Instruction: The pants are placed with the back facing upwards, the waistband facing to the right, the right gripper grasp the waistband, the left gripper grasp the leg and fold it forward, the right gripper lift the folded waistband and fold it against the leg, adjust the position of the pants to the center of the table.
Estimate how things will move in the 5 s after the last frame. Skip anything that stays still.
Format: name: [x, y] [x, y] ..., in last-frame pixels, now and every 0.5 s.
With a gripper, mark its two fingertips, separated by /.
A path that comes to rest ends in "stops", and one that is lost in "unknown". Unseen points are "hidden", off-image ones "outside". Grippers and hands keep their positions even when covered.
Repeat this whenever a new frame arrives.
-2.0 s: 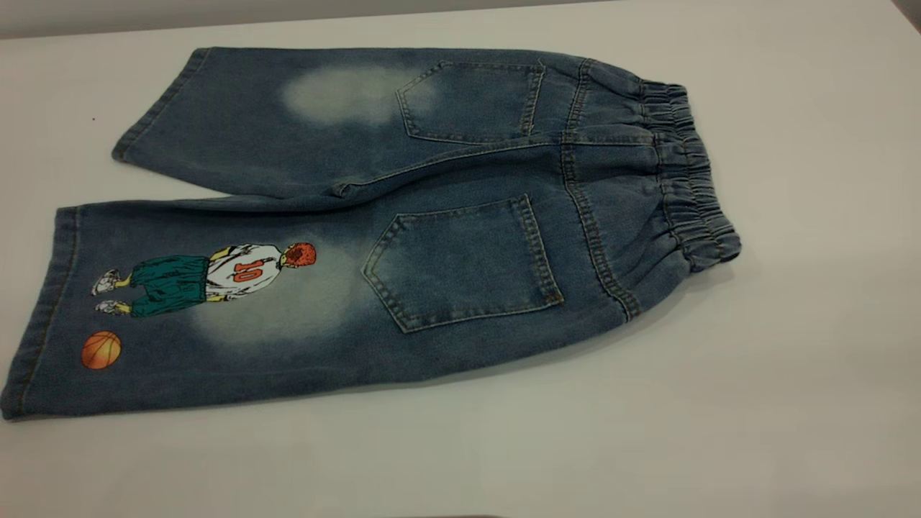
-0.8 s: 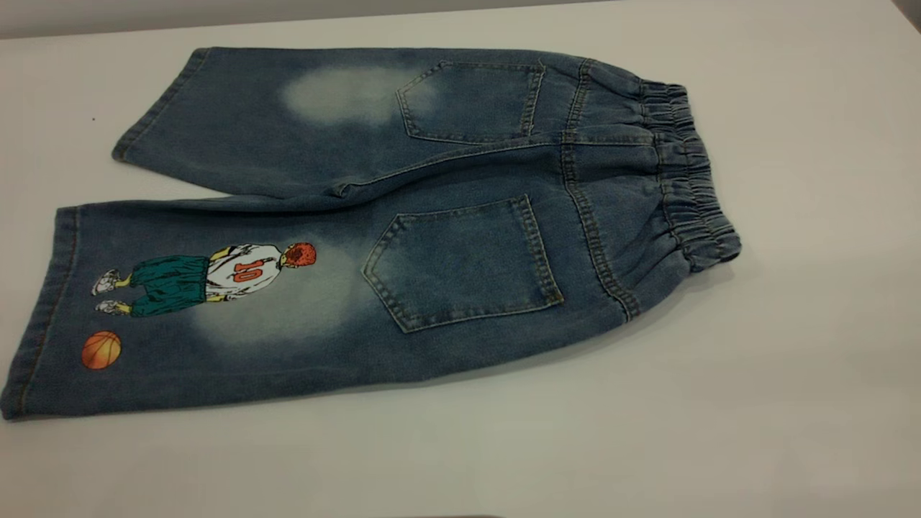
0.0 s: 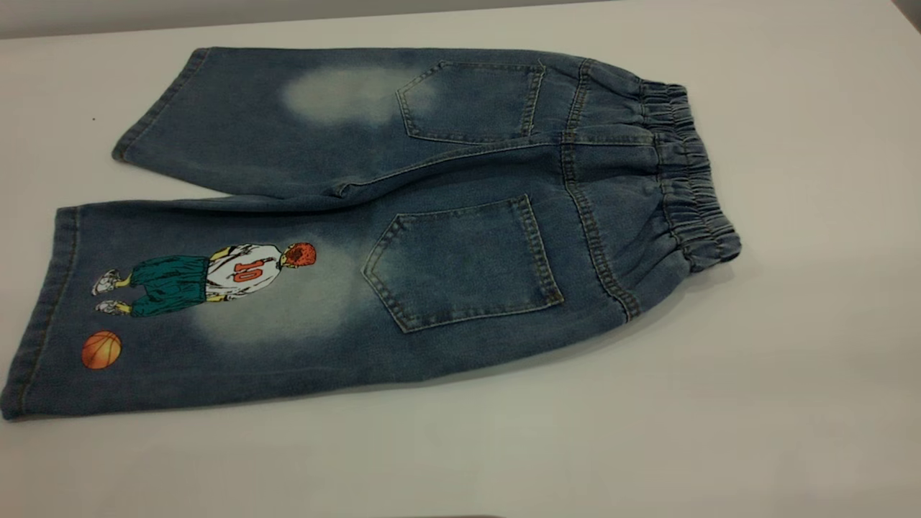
robot's left gripper: outside outside outside outside outside outside outside outside outside outside/[20, 362] outside/[68, 403]
robot's right gripper: outside outside outside [825, 93]/[892, 143] [734, 196]/[784, 244] [702, 224]/[745, 270] [690, 224]/[725, 264] [699, 243]/[701, 245] stops

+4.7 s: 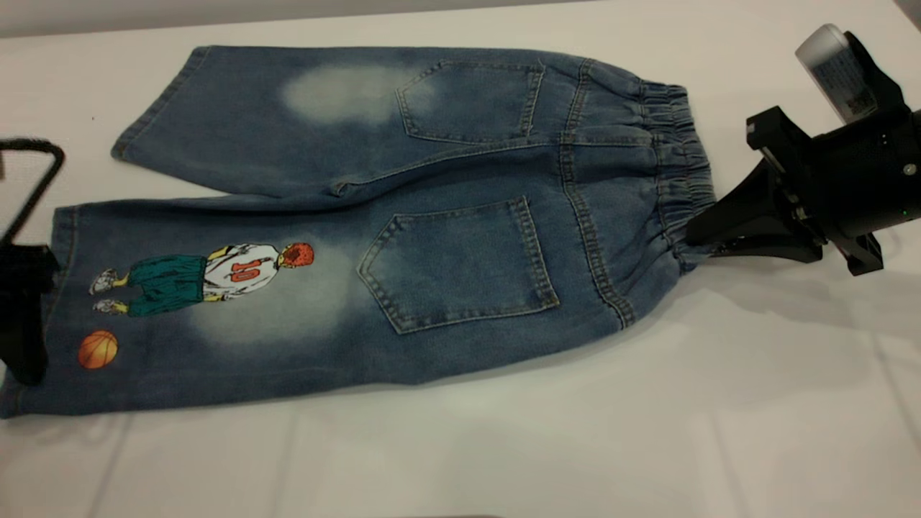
blue denim pants: [377, 227] [376, 225] [374, 222] [373, 173] [387, 114] [420, 98] [430, 96] [446, 83] [460, 75] stops
robot's left gripper: outside/[38, 385] outside/[78, 404] [39, 401]/[46, 400] outside/[1, 182] [50, 53]/[57, 52] [203, 38]/[209, 38] [234, 32]/[239, 32] [233, 27]/[239, 28] outside/[222, 3] outside [224, 15]/[268, 29]
robot's right gripper: [693, 240]/[695, 242] [693, 240]/[695, 243] [689, 236]/[692, 239] [699, 111]/[702, 114] [722, 2]/[725, 4] [703, 10]/[706, 12] [697, 9]/[700, 10] [730, 6]/[733, 7] [728, 4]/[734, 6] outside outside/[718, 28]

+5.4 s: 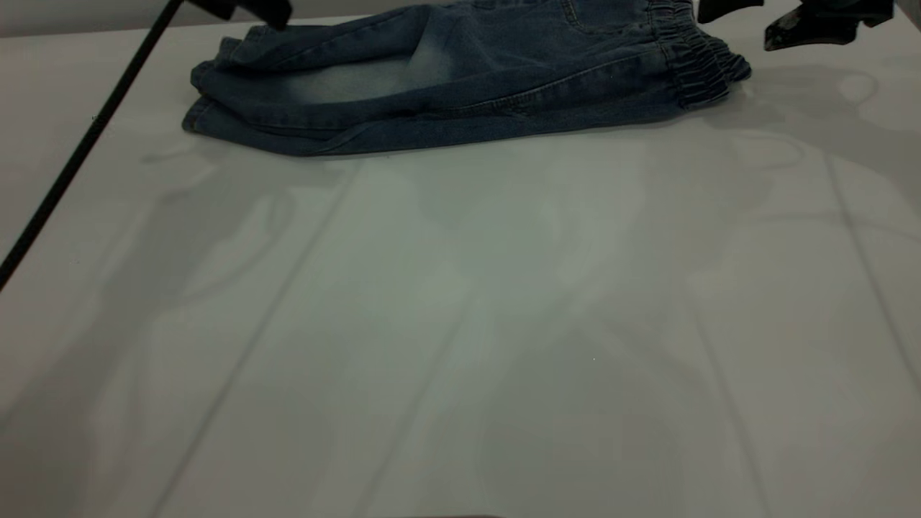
blue denim pants: [463, 75] [463, 75] [458, 75] [452, 75] [464, 83] [495, 99] [496, 105] [485, 108] [465, 107] [486, 116] [476, 138]
robot's left gripper: outside/[302, 4] [283, 4]/[327, 14] [286, 5]/[330, 14] [305, 6]/[350, 11] [419, 101]/[458, 109] [521, 142]/[560, 156] [404, 21]/[444, 30] [323, 108]/[359, 117] [354, 119]/[389, 131] [335, 111]/[372, 124] outside
robot's right gripper: [713, 20]/[760, 41] [700, 71]/[740, 98] [688, 69]/[708, 86] [702, 5]/[705, 9] outside outside outside outside outside outside [452, 4]/[457, 6]

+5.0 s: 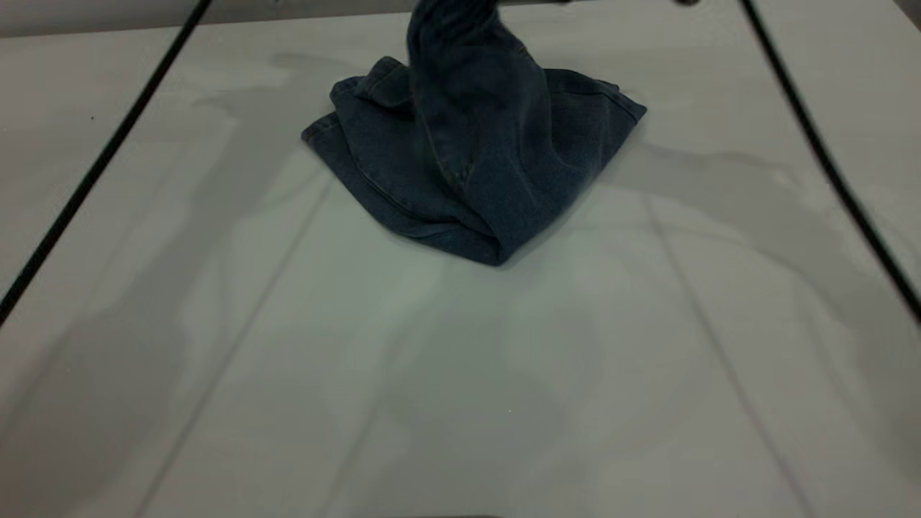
robot's left gripper: outside outside [393, 2]/[419, 30] [434, 141]/[444, 171] [472, 154]/[509, 173] [515, 34]/[558, 48] outside outside outside outside outside
robot's right gripper: outside outside/[425, 29] outside outside outside outside outside outside outside outside outside

